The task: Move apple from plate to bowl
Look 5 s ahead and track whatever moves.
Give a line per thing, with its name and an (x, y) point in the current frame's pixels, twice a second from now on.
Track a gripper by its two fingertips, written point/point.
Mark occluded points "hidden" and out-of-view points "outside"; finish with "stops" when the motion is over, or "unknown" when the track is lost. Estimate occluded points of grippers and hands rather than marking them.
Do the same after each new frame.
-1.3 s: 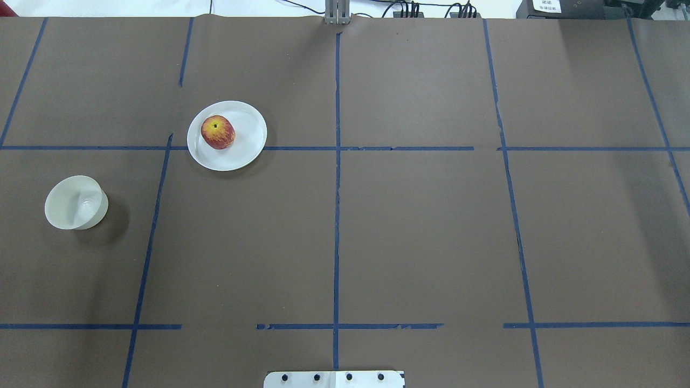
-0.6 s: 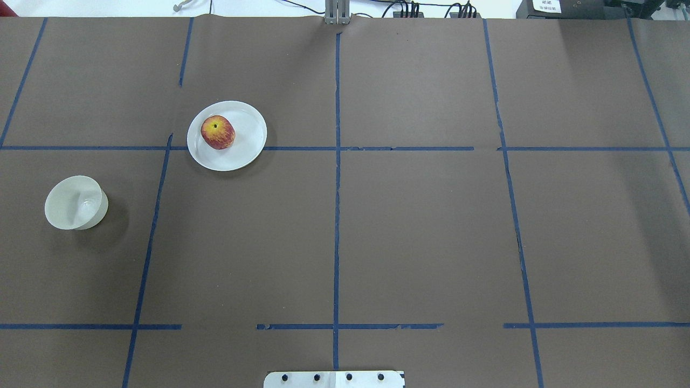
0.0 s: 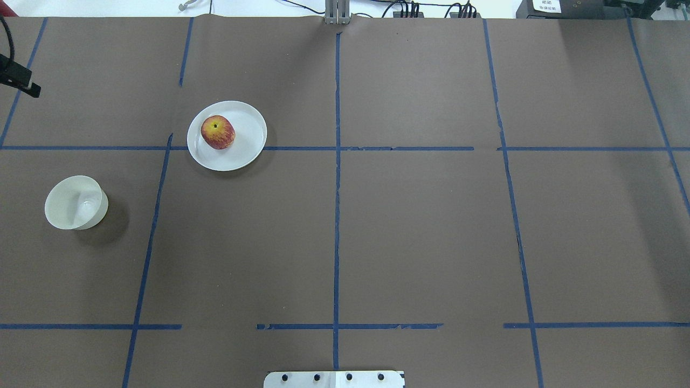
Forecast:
red-yellow apple: (218, 133) (218, 133) (218, 133) (218, 133) (218, 133) (218, 133) (214, 126) (180, 134) (121, 160) (62, 186) (65, 203)
robot's left gripper: outside/(36, 94) (81, 103)/(125, 106) (153, 120)/(195, 119) (186, 128)/(224, 124) (196, 131)/(233, 127) (199, 133)/(236, 130) (203, 137)/(237, 134) (175, 112)/(205, 111) (108, 142)/(139, 142) (50, 184)/(81, 183) (51, 204)/(82, 202)

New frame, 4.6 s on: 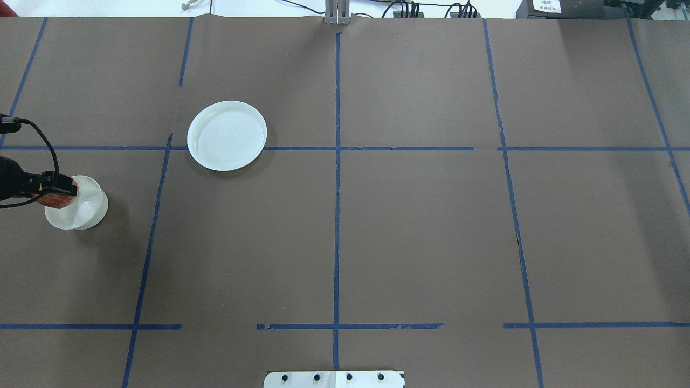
red-yellow apple: (56, 193) (67, 206) (71, 211) stops
robot's left gripper: (44, 193)/(75, 190) (56, 208)/(87, 206) (57, 213)/(89, 211) (51, 210)/(91, 209) (35, 178)/(77, 182) outside/(10, 138) outside outside outside outside outside

